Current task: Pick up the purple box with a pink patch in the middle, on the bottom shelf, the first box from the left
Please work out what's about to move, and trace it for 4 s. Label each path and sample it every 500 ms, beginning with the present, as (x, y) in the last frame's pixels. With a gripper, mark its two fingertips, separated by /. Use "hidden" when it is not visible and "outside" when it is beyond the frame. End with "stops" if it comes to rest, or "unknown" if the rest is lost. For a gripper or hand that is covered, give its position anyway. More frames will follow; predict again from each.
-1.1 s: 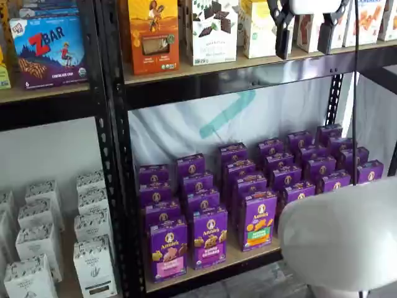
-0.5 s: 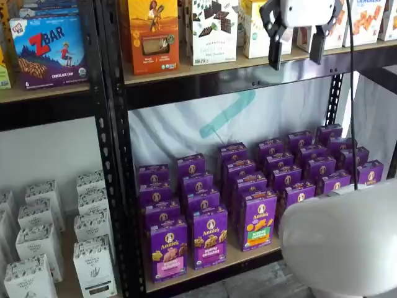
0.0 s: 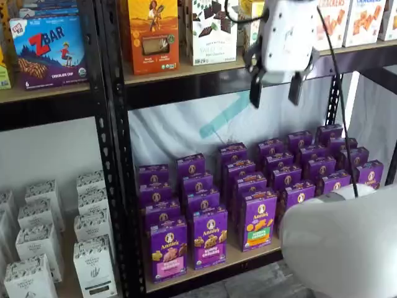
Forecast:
white gripper with black fingers: (255, 107)/(295, 104) (242, 148)/(279, 144) (227, 185)/(262, 181) (218, 211)/(251, 205) (207, 227)/(241, 220) (194, 235)/(226, 228) (183, 240)/(212, 232) (180, 239)/(208, 233) (177, 235)/(205, 231)

